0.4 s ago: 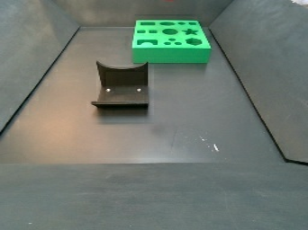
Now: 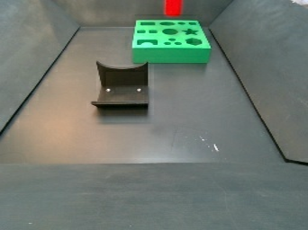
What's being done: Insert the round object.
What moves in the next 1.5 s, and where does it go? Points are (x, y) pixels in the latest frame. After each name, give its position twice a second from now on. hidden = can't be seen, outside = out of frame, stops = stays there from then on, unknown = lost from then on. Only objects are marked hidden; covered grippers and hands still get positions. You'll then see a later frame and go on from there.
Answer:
red cylinder peg: (173, 8) (170, 15) (172, 16) (169, 17)

